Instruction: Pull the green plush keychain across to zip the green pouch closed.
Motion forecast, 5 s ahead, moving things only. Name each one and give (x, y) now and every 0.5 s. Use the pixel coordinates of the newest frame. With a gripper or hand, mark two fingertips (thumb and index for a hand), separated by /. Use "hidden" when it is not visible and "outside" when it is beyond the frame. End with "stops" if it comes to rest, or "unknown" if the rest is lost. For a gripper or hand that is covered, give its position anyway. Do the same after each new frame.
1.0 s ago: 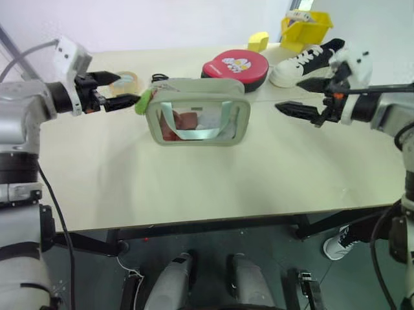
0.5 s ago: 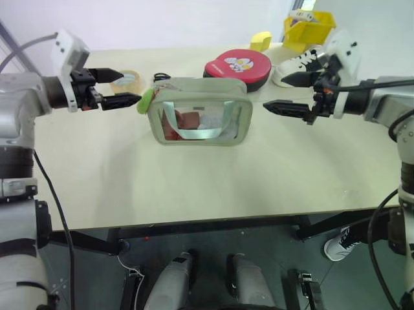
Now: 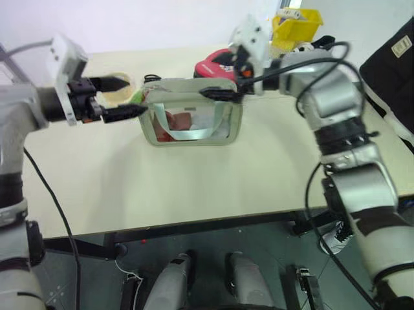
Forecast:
green pouch: (191, 112) (191, 112) (199, 114) (193, 127) (196, 127) (197, 127) (197, 128) (199, 125) stops
green plush keychain: (137, 100) (137, 103) (141, 100) (140, 112) (140, 115) (141, 114) (141, 114) (158, 76) (188, 101) (191, 101) (195, 101)
left gripper: (131, 83)/(149, 108) (127, 97)/(149, 119) (118, 93)/(140, 116) (125, 94)/(146, 118) (112, 98)/(133, 119) (127, 103)/(146, 124) (134, 112)/(147, 126) (157, 77)/(159, 81) (177, 83)/(186, 111) (142, 96)/(153, 123) (150, 110)/(155, 122)
right gripper: (211, 60)/(199, 92) (197, 96)/(191, 107) (206, 88)/(199, 99) (199, 110)/(192, 124) (242, 87)/(233, 123) (237, 113)/(233, 121) (238, 115)/(234, 122) (237, 114)/(232, 121) (237, 115)/(232, 122) (237, 117)/(232, 123) (239, 113)/(234, 119)
human hand: outside outside (384, 85)/(385, 94) (373, 85)/(374, 92) outside (379, 97)/(379, 105) (382, 91)/(384, 98) (367, 81)/(367, 88) (379, 95)/(378, 103) (384, 96)/(386, 104) (377, 92)/(378, 99)

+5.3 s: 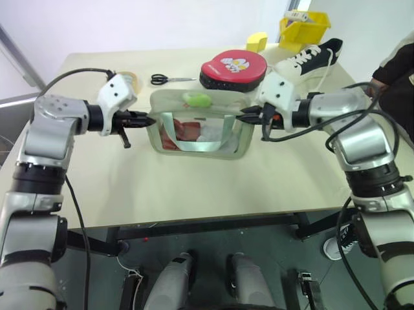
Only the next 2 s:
green plush keychain: (197, 100) (199, 104) (200, 103) (234, 88) (277, 70)
right gripper: (240, 110)/(235, 117) (252, 87)/(245, 118) (213, 84)/(206, 118) (239, 77)/(234, 98) (283, 67)/(281, 73)

